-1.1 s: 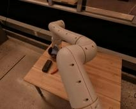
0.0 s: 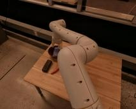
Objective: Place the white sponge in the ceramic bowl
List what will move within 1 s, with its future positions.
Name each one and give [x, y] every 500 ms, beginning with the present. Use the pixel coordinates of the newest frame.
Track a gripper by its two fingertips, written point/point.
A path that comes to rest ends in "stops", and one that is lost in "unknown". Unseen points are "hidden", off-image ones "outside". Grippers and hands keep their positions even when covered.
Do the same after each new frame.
robot's right gripper: [54, 46]/[62, 49] [55, 42]/[64, 45] [54, 43]/[66, 47]

